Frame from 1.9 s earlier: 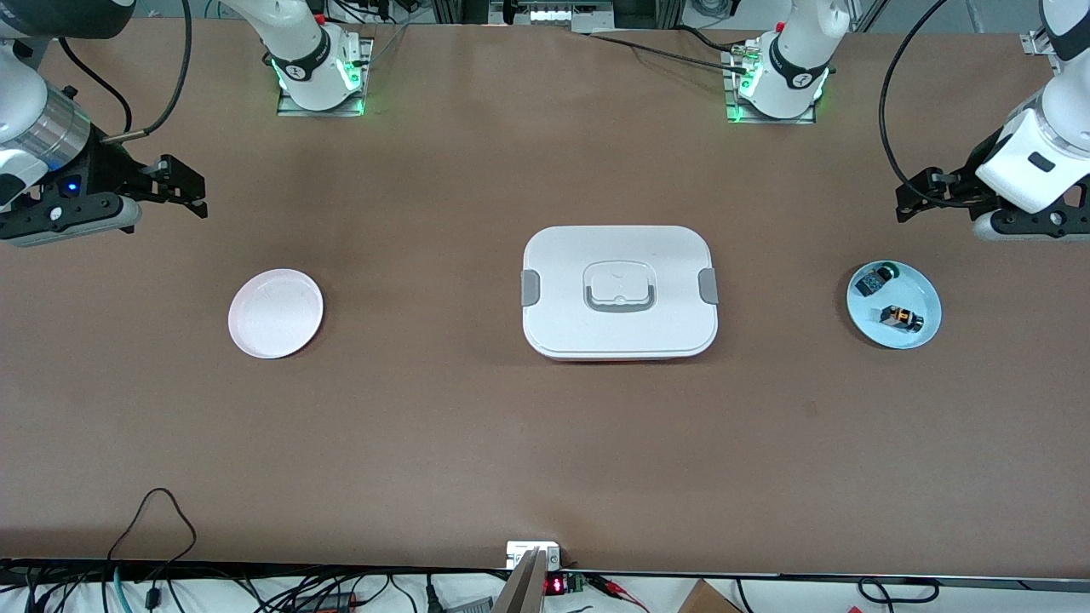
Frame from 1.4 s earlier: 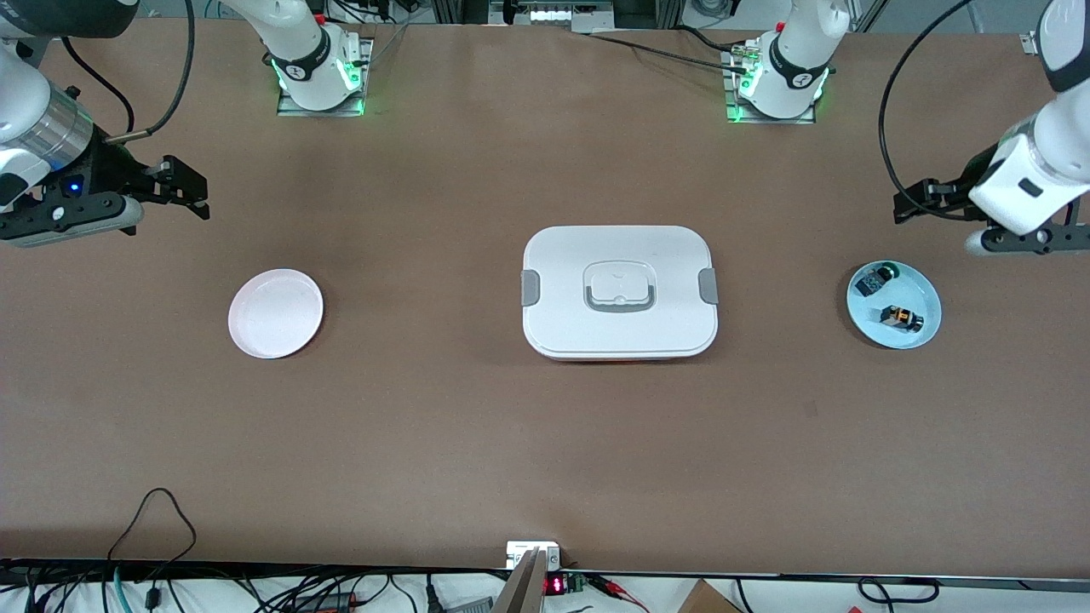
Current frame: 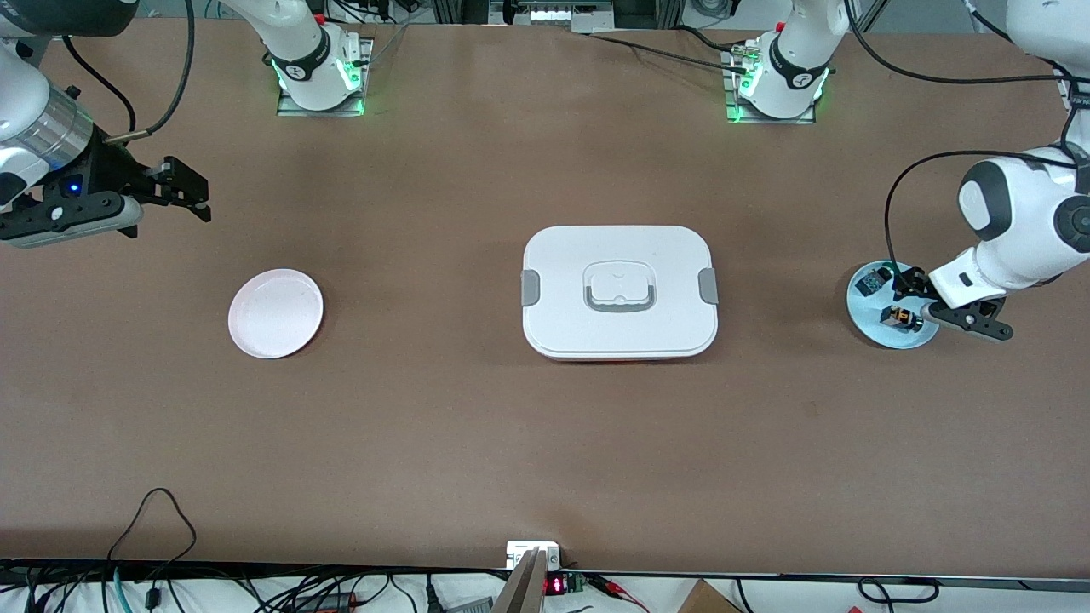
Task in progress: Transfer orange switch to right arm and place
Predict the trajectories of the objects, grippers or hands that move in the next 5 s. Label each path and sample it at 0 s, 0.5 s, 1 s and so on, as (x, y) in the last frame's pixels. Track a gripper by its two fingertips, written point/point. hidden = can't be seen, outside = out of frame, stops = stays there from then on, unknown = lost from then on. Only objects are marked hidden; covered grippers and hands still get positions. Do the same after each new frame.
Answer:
orange and black switch: (901, 318) (901, 318) (901, 318) (901, 318) (903, 312) (907, 291) (859, 291) (804, 284) (723, 276) (637, 268) (581, 262)
robot's left gripper: (897, 298)/(944, 314) (891, 309)/(937, 324) (883, 312)/(928, 328) (879, 313)/(919, 327) (884, 314)/(917, 326) (892, 289)/(925, 304) (850, 274)/(871, 301) (796, 265)/(799, 305) (716, 239)/(710, 288) (600, 243)/(600, 293) (574, 240)/(575, 289)
robot's right gripper: (137, 232)/(205, 217) (137, 232)/(205, 217) (137, 232)/(205, 217) (137, 232)/(205, 217) (137, 231)/(205, 217) (139, 232)/(207, 217) (194, 251)/(253, 233) (303, 244)/(345, 216) (430, 253)/(447, 234) (534, 259)/(543, 252) (561, 257)/(569, 251)

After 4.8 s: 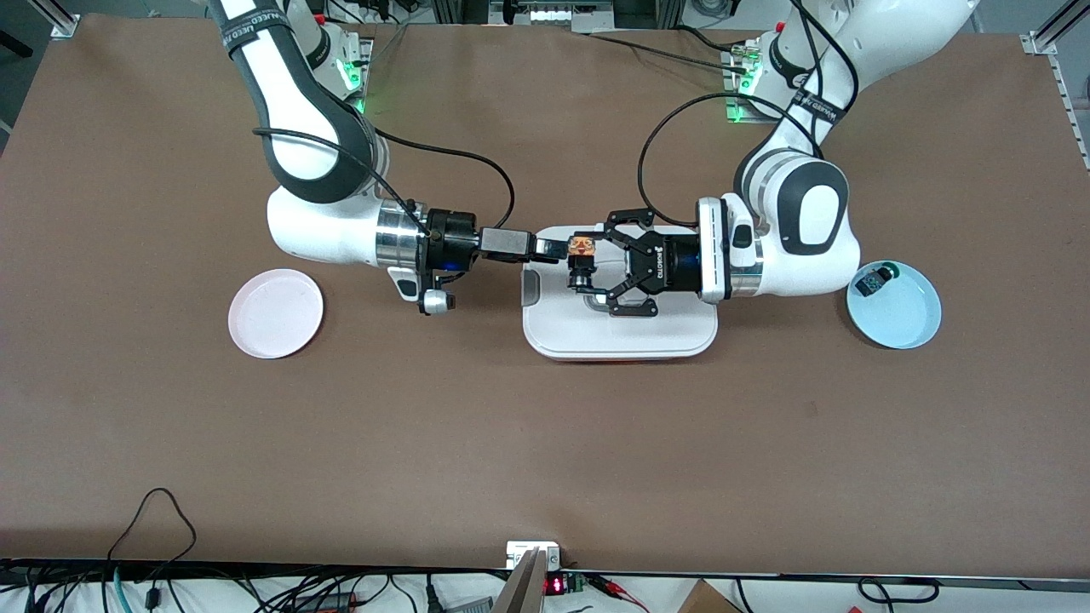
orange and black switch: (581, 262) (581, 262) (581, 262) (581, 262) (582, 262) (576, 268) (569, 274) (542, 278) (469, 282) (386, 289) (306, 298)
robot's left gripper: (575, 240)/(576, 289) (575, 240)/(576, 289) (575, 240)/(576, 289) (575, 240)/(576, 289) (576, 241)/(577, 290) (579, 235)/(580, 296) (587, 228)/(589, 296) (611, 204)/(611, 274) (656, 173)/(663, 235) (757, 178)/(792, 225) (829, 206)/(892, 226)
robot's right gripper: (560, 255)/(568, 250) (568, 265)/(577, 258) (576, 272)/(585, 266) (585, 271)/(592, 267) (590, 271)/(595, 268) (589, 274)/(594, 270) (585, 278)/(590, 275) (557, 287)/(560, 283) (482, 289)/(486, 286) (383, 296)/(394, 292) (295, 305)/(312, 298)

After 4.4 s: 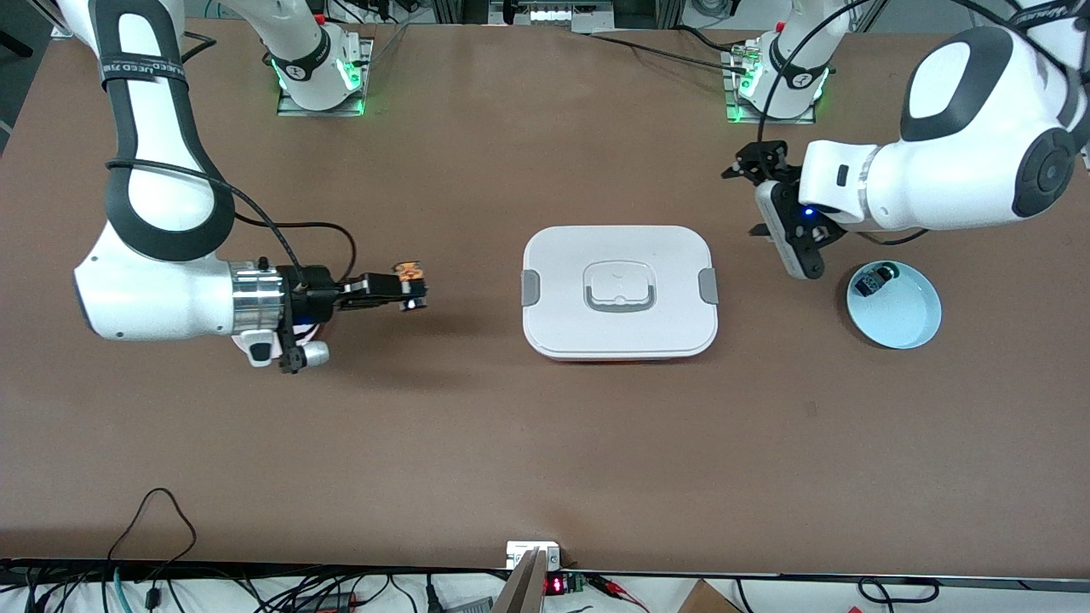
orange and black switch: (410, 286) (326, 295) (264, 303) (250, 313) (252, 314) (258, 315) (263, 316) stops
robot's left gripper: (729, 175)/(755, 227) (814, 199)/(871, 225) (899, 241)/(971, 251) (911, 228)/(984, 236) (909, 222)/(981, 226) stops
robot's right gripper: (412, 293)/(421, 289) (321, 303)/(337, 296) (251, 309)/(270, 303) (239, 323)/(257, 318) (243, 320)/(260, 317) (252, 320)/(268, 319) (252, 326)/(278, 323) (210, 338)/(259, 331) (190, 305)/(249, 292) (172, 290)/(232, 275) (154, 229)/(217, 216)

